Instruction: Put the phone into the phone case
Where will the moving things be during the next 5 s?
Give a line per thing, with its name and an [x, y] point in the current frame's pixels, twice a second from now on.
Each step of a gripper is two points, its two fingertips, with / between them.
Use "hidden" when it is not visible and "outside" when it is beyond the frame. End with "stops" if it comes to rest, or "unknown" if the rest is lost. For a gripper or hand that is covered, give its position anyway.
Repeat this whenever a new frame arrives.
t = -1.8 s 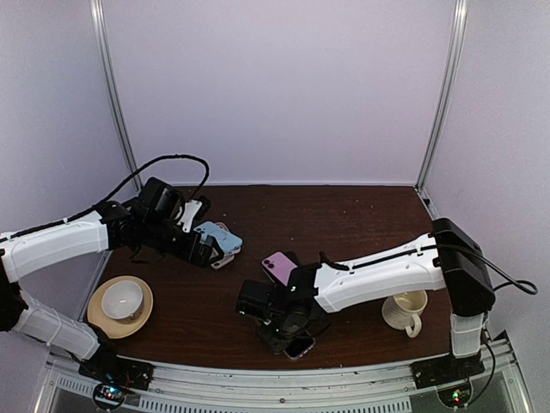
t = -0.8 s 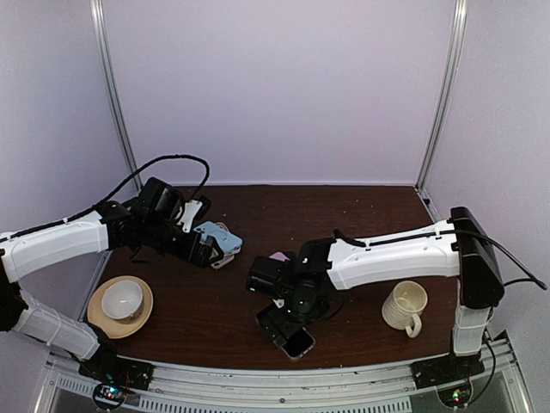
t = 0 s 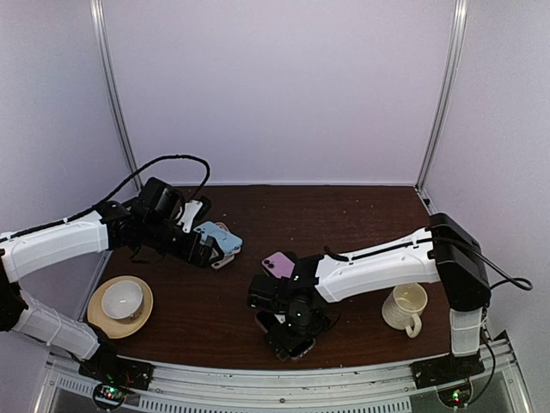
black phone in clear case: [285, 334] [285, 334] [285, 332] [265, 271] [253, 234] [252, 240] [253, 266] [255, 291] [260, 317] [261, 323] [263, 325]
robot's left gripper: [196, 246]/[223, 257] [197, 247]/[223, 257] [197, 247]/[223, 257] [223, 248]/[238, 256] [225, 223]/[239, 242] [229, 213]/[239, 222] [240, 221]/[242, 224] [243, 258]/[245, 262] [253, 317]/[252, 322] stops
robot's right gripper: [280, 354]/[311, 332] [285, 350]/[308, 334] [285, 345]/[307, 328] [269, 305]/[294, 287] [254, 267]/[284, 247] [247, 260]/[279, 240] [248, 259]/[280, 239] [259, 283]/[291, 244] [258, 318]/[264, 281] [251, 323]/[254, 303] [252, 314]/[253, 311]

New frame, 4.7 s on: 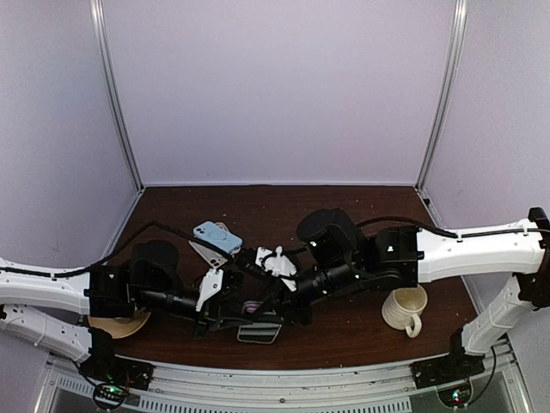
black phone in clear case: [260, 322] [264, 327] [262, 309] [261, 291] [258, 280] [252, 267] [252, 266] [274, 254] [322, 235] [354, 236] [363, 250]
robot's left gripper: [253, 314]/[253, 320] [254, 315]/[254, 320] [257, 310]/[257, 317] [254, 301]/[254, 306] [254, 296]/[254, 301] [250, 281]/[250, 285] [250, 283]/[250, 287] [240, 247]/[244, 286] [216, 227]/[236, 267] [213, 233]/[231, 267] [214, 236]/[232, 268]
robot's right gripper: [251, 319]/[253, 305] [254, 311]/[254, 308] [260, 283]/[260, 281] [270, 290]/[277, 260] [271, 283]/[276, 267] [267, 286]/[271, 272] [265, 285]/[265, 282] [278, 275]/[279, 273] [342, 236]/[344, 236] [363, 248]/[365, 249] [369, 257]/[371, 257]

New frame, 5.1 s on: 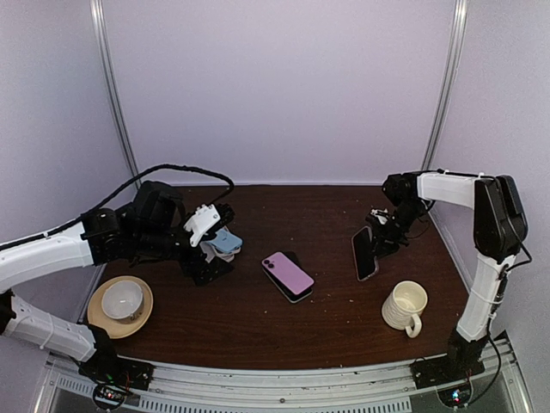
robot's left gripper: [215, 237]/[232, 269] [215, 237]/[232, 269] [214, 237]/[232, 269] [214, 237]/[231, 269] [214, 237]/[231, 269] [214, 237]/[231, 269] [211, 237]/[230, 265] [183, 216]/[206, 207] [188, 235]/[209, 223] [196, 236]/[210, 226] [200, 229]/[204, 226]
robot's right gripper: [371, 258]/[373, 258] [373, 259]/[378, 260] [373, 263]/[381, 266] [374, 264]/[386, 267] [368, 255]/[386, 258] [363, 253]/[379, 255] [363, 247]/[380, 247] [359, 226]/[379, 223] [360, 219]/[381, 216] stops

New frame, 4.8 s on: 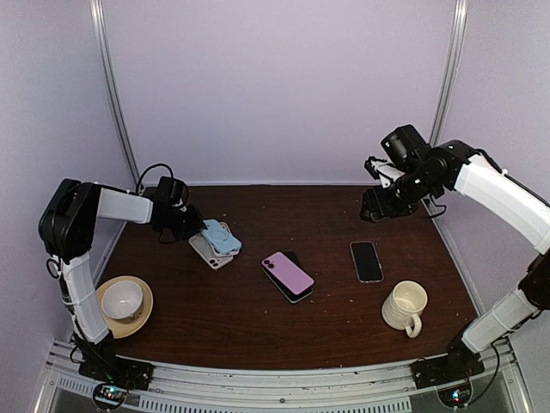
light blue phone case: [219, 237] [215, 237] [226, 216] [239, 194] [251, 172] [265, 164] [274, 162] [265, 169] [262, 168] [249, 179] [247, 207]
robot's left gripper: [201, 230]/[205, 227] [199, 225]/[202, 222] [214, 208]/[218, 207] [237, 147]/[238, 149] [237, 138]/[236, 140] [230, 141]/[240, 142] [208, 128]/[220, 119] [234, 153]/[244, 143] [238, 161]/[239, 160] [227, 167]/[229, 167] [225, 196]/[225, 198]
robot's right gripper: [362, 217]/[383, 212] [359, 220]/[381, 214] [353, 220]/[376, 212] [285, 209]/[305, 190] [263, 200]/[271, 192] [282, 187]/[283, 186] [301, 176]/[302, 175] [285, 186]/[286, 184] [283, 187]/[284, 185] [267, 212]/[291, 167] [250, 229]/[265, 202]

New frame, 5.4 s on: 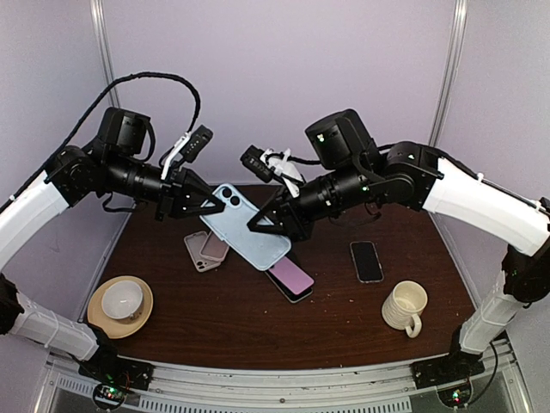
light blue phone case: [245, 227] [264, 269] [269, 308] [265, 327] stops
purple phone: [288, 273] [288, 273] [288, 273] [288, 273] [288, 273] [288, 273] [288, 273] [289, 272] [290, 270] [287, 266] [282, 258]
robot's left gripper: [224, 205]/[224, 207] [209, 201]/[225, 221] [194, 243]/[216, 258] [190, 237]/[214, 253] [190, 237]/[214, 253] [190, 238]/[214, 255] [190, 243]/[215, 258] [190, 244]/[215, 260] [189, 243]/[214, 259] [192, 243]/[215, 259] [209, 225]/[221, 250]
robot's right gripper: [252, 224]/[253, 223] [278, 257]/[278, 257] [274, 315]/[275, 315] [266, 327]/[279, 333] [275, 318]/[303, 319] [276, 260]/[308, 245] [272, 268]/[297, 250] [274, 275]/[296, 258] [276, 273]/[294, 259] [273, 267]/[290, 253] [268, 261]/[279, 244]

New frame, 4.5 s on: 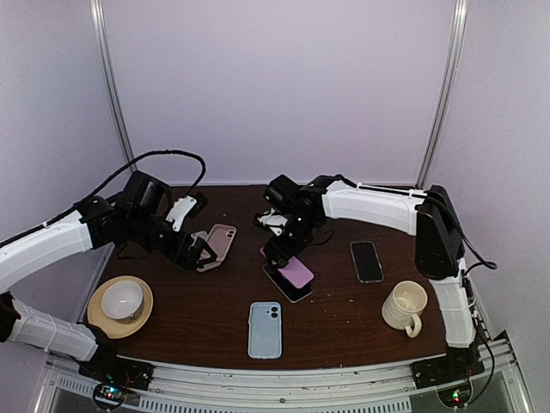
purple phone: [287, 266] [283, 258] [295, 252] [296, 249] [298, 250] [303, 254] [306, 249] [302, 231] [297, 221] [282, 190] [266, 158]
robot's left gripper: [193, 242]/[216, 258] [210, 223]/[221, 250] [248, 198]/[241, 239] [272, 212]/[259, 252] [275, 220]/[266, 248] [276, 236]/[274, 242] [274, 233]/[273, 237] [270, 225]/[269, 229] [270, 202]/[267, 237] [267, 183]/[271, 210] [272, 181]/[272, 183]
robot's right gripper: [272, 266]/[289, 251] [269, 260]/[279, 243] [285, 259]/[286, 238] [287, 254]/[285, 234] [288, 254]/[284, 233] [291, 262]/[286, 241] [299, 253]/[300, 224] [300, 235]/[303, 216] [297, 223]/[297, 222] [282, 160]/[282, 158] [269, 154]/[269, 153]

